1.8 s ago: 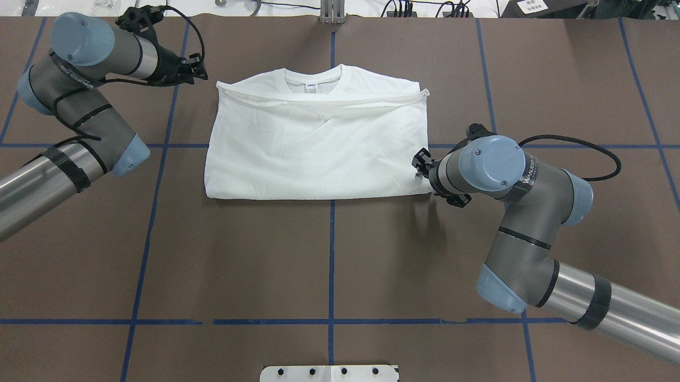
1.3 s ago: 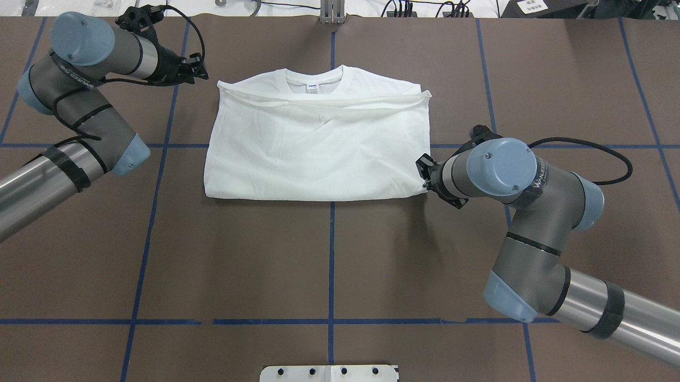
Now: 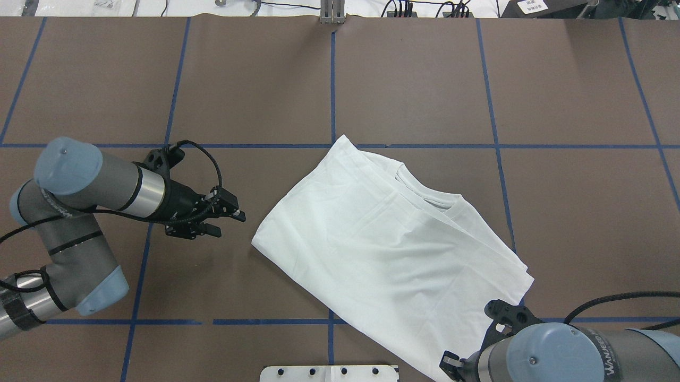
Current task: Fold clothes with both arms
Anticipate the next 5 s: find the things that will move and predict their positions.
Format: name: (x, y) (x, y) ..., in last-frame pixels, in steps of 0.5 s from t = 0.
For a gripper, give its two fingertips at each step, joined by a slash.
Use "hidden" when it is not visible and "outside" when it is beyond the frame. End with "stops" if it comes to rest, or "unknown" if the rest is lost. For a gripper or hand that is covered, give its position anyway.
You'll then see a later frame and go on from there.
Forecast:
white t-shirt: (395, 255) (396, 256) (396, 256) (396, 256) (380, 236) (362, 215) (344, 193) stops
robot's left gripper: (224, 233)/(246, 219) (245, 260)/(268, 245) (256, 253)/(275, 241) (261, 231)/(262, 230) (258, 182)/(259, 181) (276, 105)/(277, 104) (281, 80)/(284, 79) (272, 80)/(286, 72) stops
robot's right gripper: outside outside outside outside (446, 369)/outside (431, 319)/(474, 351) (416, 273)/(454, 306) (403, 254)/(438, 283) (394, 249)/(426, 277) (397, 257)/(426, 283) (397, 264)/(425, 288)

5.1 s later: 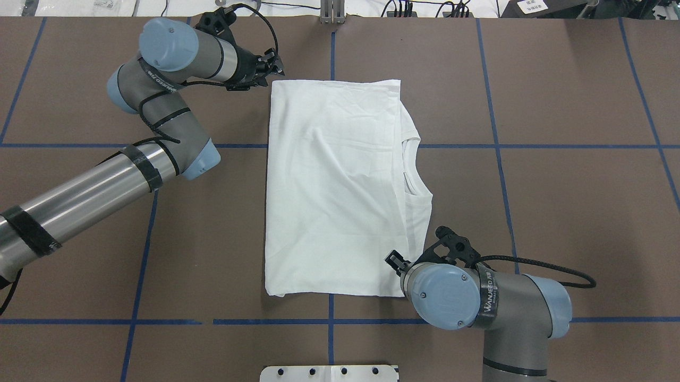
robot's left gripper: (268, 82)/(283, 74) (269, 82)/(284, 73) (269, 81)/(284, 72) (269, 81)/(285, 72) (271, 80)/(286, 71) (270, 83)/(285, 74) (264, 138)/(278, 127) (247, 201)/(264, 190) (258, 264)/(276, 252) (264, 284)/(281, 273) (267, 289)/(276, 283)
robot's right gripper: (397, 264)/(425, 289) (398, 268)/(422, 289) (399, 270)/(420, 289) (400, 271)/(421, 289) (406, 276)/(415, 285) (406, 280)/(408, 282) stops

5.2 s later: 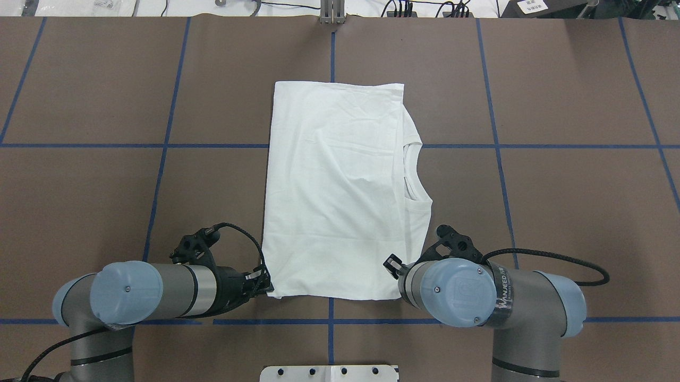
white t-shirt: (341, 192) (333, 212) (326, 244) (328, 255) (329, 259) (332, 231) (332, 212) (325, 201) stops
robot's left gripper: (271, 287)/(272, 287) (265, 313)/(266, 312) (265, 346)/(266, 345) (264, 355)/(265, 354) (263, 335)/(264, 333) (274, 240)/(275, 239) (262, 177)/(263, 176) (250, 158)/(254, 155) (211, 122)/(229, 114) (148, 104)/(167, 103) (29, 72)/(49, 80)
robot's right gripper: (403, 280)/(405, 282) (411, 282)/(413, 283) (422, 307)/(424, 309) (418, 346)/(420, 348) (422, 305)/(424, 307) (401, 214)/(402, 215) (383, 164)/(385, 165) (374, 145)/(381, 152) (414, 113)/(443, 135) (479, 99)/(515, 114) (592, 89)/(633, 93)

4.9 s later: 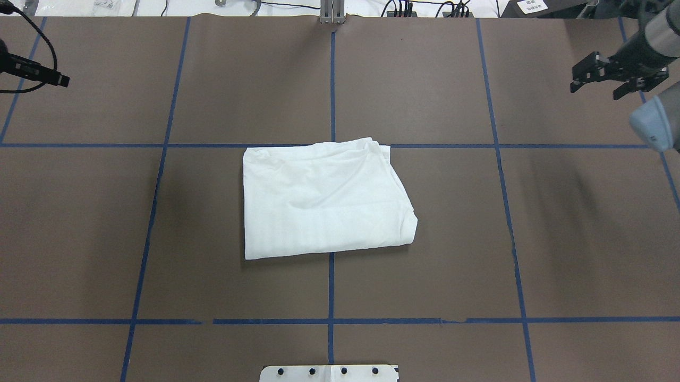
robot's left gripper: (48, 75)/(68, 82) outside outside outside outside outside outside outside stops
robot's right gripper: (573, 90)/(612, 97) outside outside outside outside outside outside outside stops

